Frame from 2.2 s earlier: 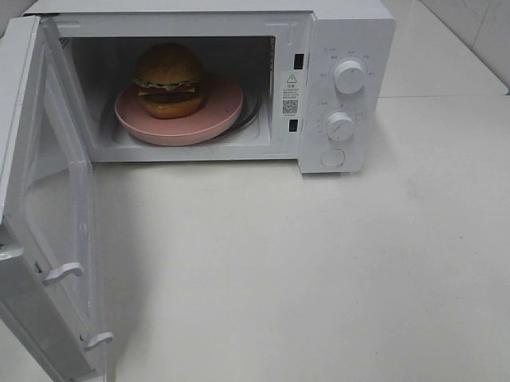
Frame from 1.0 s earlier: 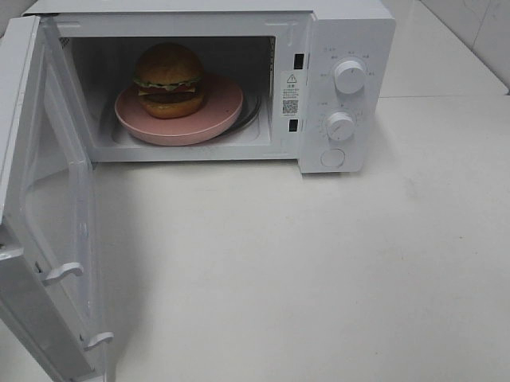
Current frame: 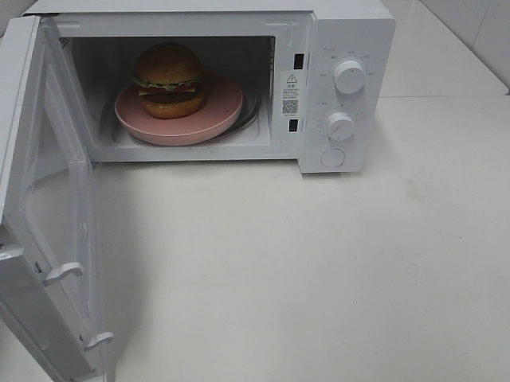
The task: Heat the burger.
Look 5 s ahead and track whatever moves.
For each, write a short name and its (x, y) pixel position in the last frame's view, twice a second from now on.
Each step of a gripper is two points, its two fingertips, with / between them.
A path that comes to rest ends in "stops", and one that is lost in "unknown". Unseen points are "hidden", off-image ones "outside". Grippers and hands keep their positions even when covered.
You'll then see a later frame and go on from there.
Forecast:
white microwave door: (46, 195) (46, 195) (63, 190) (80, 186) (97, 181) (143, 154) (166, 131) (173, 113) (173, 105) (174, 99) (174, 98)
left gripper: outside outside outside outside (60, 143)/(28, 212) (104, 107)/(91, 154) (143, 97)/(148, 138) (201, 87)/(221, 118) (233, 77)/(257, 103) (260, 69)/(289, 91) (272, 72)/(300, 96)

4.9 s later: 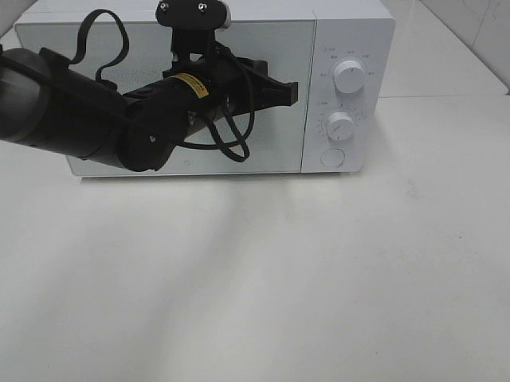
left gripper: (265, 68)/(296, 92) (297, 85)/(316, 109) (255, 198)/(275, 213) (151, 231)/(194, 245) (6, 212)/(88, 228) outside outside outside outside outside outside

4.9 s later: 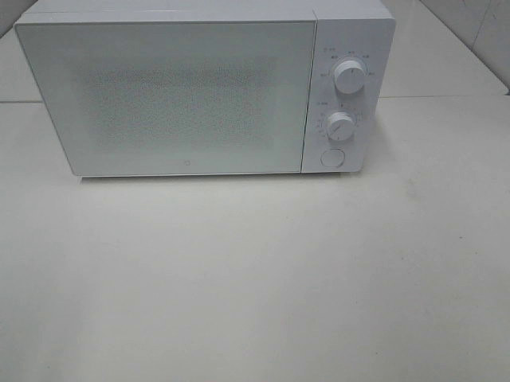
right gripper: outside outside outside outside outside outside outside outside (432, 131)/(440, 103) (393, 140)/(420, 136) (359, 143)/(397, 152)

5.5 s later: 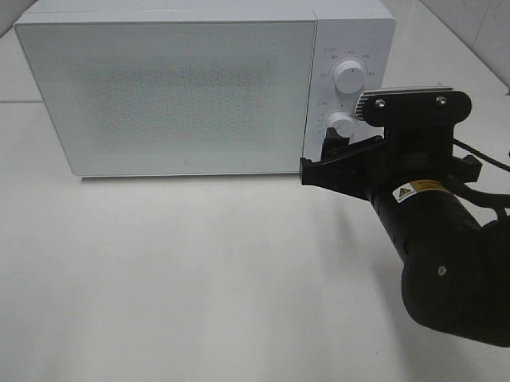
right gripper: (331, 135)/(368, 143) (328, 132)/(363, 135) (319, 127)/(360, 129) (316, 125)/(357, 127) (318, 125)/(355, 126) (320, 123)/(353, 127) (324, 120)/(352, 131) (329, 117)/(350, 135) (335, 115)/(345, 138) (340, 114)/(340, 139) (342, 111)/(338, 142)

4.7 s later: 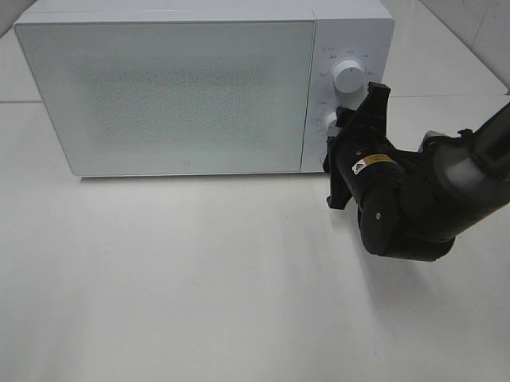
right gripper: (343, 113)/(338, 140) (342, 109)/(338, 143) (341, 105)/(337, 147) (334, 108)/(335, 156) (308, 157)/(325, 191) (292, 236)/(317, 236) (361, 259)/(394, 253) (422, 248)/(454, 247) outside outside outside

